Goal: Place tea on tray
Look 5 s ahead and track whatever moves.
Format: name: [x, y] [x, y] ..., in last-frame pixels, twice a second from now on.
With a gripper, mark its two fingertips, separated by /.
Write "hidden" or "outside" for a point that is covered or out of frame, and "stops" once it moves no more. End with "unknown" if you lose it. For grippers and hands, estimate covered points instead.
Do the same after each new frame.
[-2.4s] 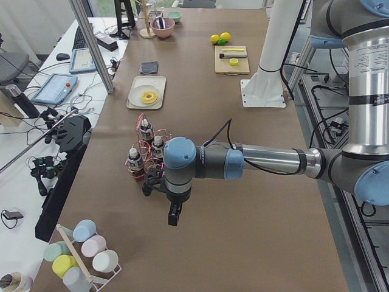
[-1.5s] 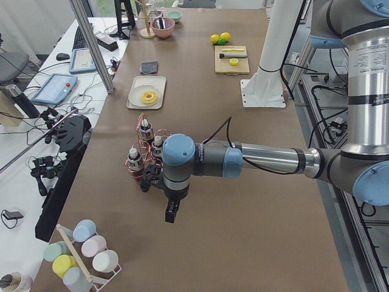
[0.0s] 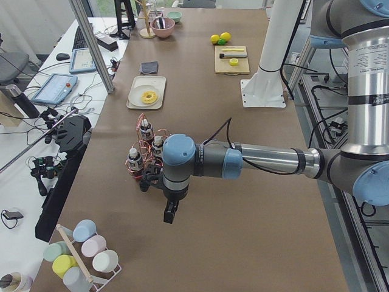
robot's left gripper: [170, 220]/[177, 198] [170, 219]/[177, 197] [170, 218]/[178, 196] [170, 217]/[178, 196] [170, 214]/[178, 193] [166, 201]/[176, 183] [161, 182]/[173, 165] [168, 169]/[177, 152] [171, 153]/[176, 137] [163, 145]/[168, 129] [156, 145]/[162, 131]

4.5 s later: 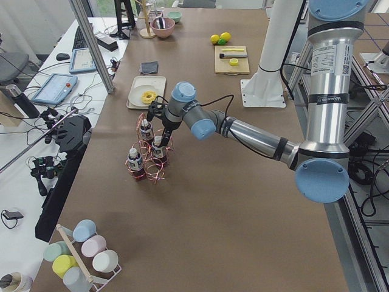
tea bottle with white cap: [159, 153] [159, 153] [159, 152] [158, 150] [156, 144] [155, 137] [159, 128] [170, 111] [182, 94] [192, 79] [196, 76]
robot's left gripper: [162, 144]/[167, 129] [156, 145]/[162, 131] [153, 148]/[160, 135] [155, 144]/[157, 139] [154, 140]/[156, 135] [146, 122]/[149, 117] [156, 116]/[159, 111] [182, 106]/[184, 101] [187, 84]/[188, 80] [190, 66]/[190, 63] [195, 64]/[195, 61]

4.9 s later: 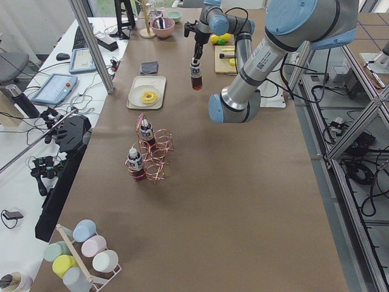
tea bottle with white cap: [196, 75] [196, 78] [196, 81] stops
robot's left gripper: [195, 64]/[195, 61] [196, 69]/[196, 66] [196, 72]/[196, 69] [194, 68]/[196, 59] [188, 81]/[191, 71] [179, 98]/[181, 89] [168, 134]/[174, 124] [158, 171]/[166, 157] [154, 193]/[165, 176] [157, 203]/[168, 184] [159, 206]/[169, 186]
robot's right gripper: [181, 5]/outside [181, 5]/outside [180, 4]/outside [180, 4]/outside [178, 4]/outside [174, 6]/[174, 2] [172, 16]/[173, 13] [175, 30]/[176, 26] [183, 42]/[184, 37] [193, 56]/[195, 48] [195, 65]/[197, 57]

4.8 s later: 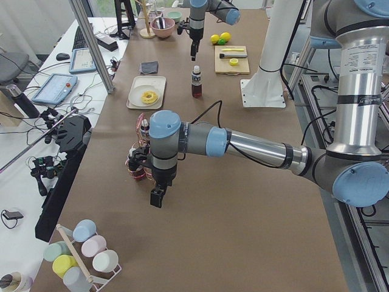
tea bottle with white cap: [196, 83] [196, 83] [196, 83] [196, 83] [195, 83] [182, 72] [161, 65] [147, 61] [147, 66] [148, 69] [147, 70]
robot's left gripper: [159, 206]/[169, 186] [158, 207]/[168, 186] [158, 206]/[167, 186] [157, 206]/[167, 186] [157, 207]/[167, 186] [155, 205]/[165, 185] [151, 201]/[162, 181] [149, 200]/[160, 180] [148, 199]/[159, 180] stops
robot's right gripper: [194, 63]/[197, 55] [195, 69]/[197, 61] [197, 73]/[198, 64] [197, 73]/[198, 68] [196, 71]/[197, 68] [183, 59]/[184, 56] [157, 46]/[158, 43] [144, 50]/[145, 47] [144, 56]/[145, 53] [146, 60]/[147, 57] [147, 62]/[147, 59]

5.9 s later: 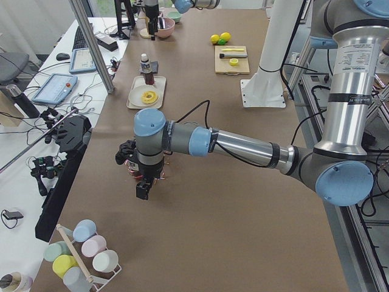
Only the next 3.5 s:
robot's left gripper: [145, 198]/[157, 179] [144, 196]/[156, 177] [144, 195]/[155, 177] [146, 199]/[157, 180] [161, 214]/[169, 193] [171, 229]/[178, 206] stops
robot's right gripper: [155, 41]/[157, 34] [177, 26]/[177, 18] [181, 10]/[178, 3] outside stops

